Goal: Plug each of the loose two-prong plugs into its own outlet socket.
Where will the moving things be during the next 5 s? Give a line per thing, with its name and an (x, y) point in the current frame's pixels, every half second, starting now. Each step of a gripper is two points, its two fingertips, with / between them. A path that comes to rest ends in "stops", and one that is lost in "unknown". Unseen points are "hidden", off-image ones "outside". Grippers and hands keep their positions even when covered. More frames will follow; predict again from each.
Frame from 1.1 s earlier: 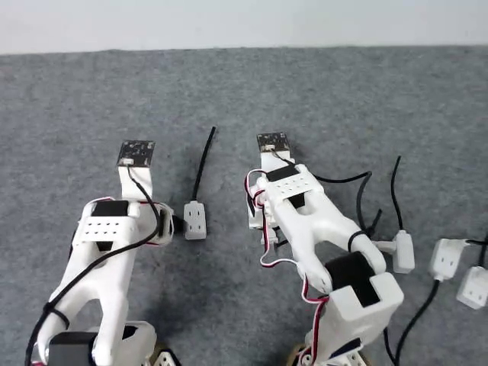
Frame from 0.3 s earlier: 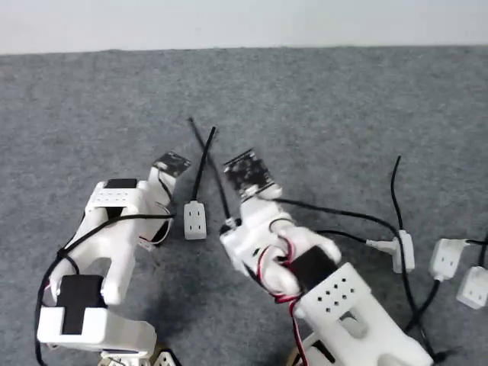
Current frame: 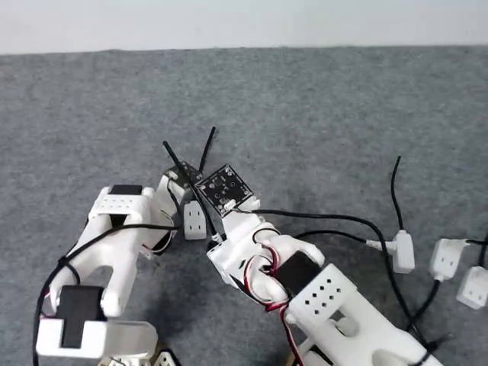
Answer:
white outlet socket with black cord: (195, 218) (195, 218) (195, 218) (195, 218) (195, 218) (195, 218) (197, 225) (198, 231) (196, 233) hidden hidden
left gripper: (169, 239)/(158, 220) (191, 238)/(182, 224) (173, 235)/(161, 226) (156, 233)/(140, 227) (145, 230)/(128, 227) (137, 227)/(122, 224) (137, 227)/(122, 224) (136, 225)/(121, 223) (125, 217)/(108, 219) (111, 211)/(92, 216) (111, 210)/(93, 214)
right gripper: (213, 247)/(226, 239) (211, 249)/(223, 240) (211, 239)/(223, 232) (211, 229)/(223, 223) (208, 223)/(220, 218) (204, 220)/(217, 214) (206, 226)/(218, 219) (206, 231)/(218, 223) (198, 235)/(209, 225) (195, 238)/(206, 228) (203, 228)/(216, 223)

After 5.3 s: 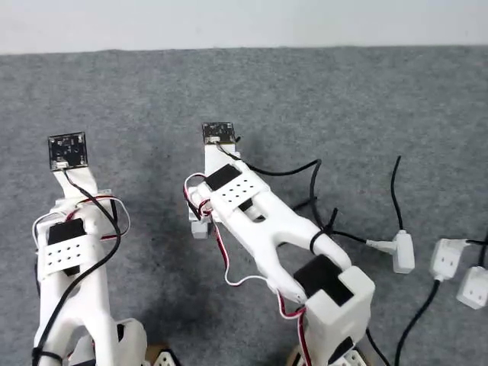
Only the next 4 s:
white outlet socket with black cord: (201, 218) (183, 218) (176, 211) (284, 161) (421, 191) (419, 236) stops
left gripper: (111, 209)/(93, 213) (110, 208)/(92, 213) (107, 208)/(88, 213) (124, 210)/(106, 213) (126, 213)/(108, 216) (119, 223)/(101, 228) (114, 233)/(98, 237) (113, 238)/(99, 241) (112, 243)/(100, 245)
right gripper: (208, 223)/(222, 220) (190, 222)/(204, 217) (183, 215)/(197, 210) (295, 165)/(309, 164) (431, 197)/(444, 201) (433, 231)/(446, 238) (418, 238)/(435, 249) (380, 251)/(398, 256) (343, 263)/(360, 264)

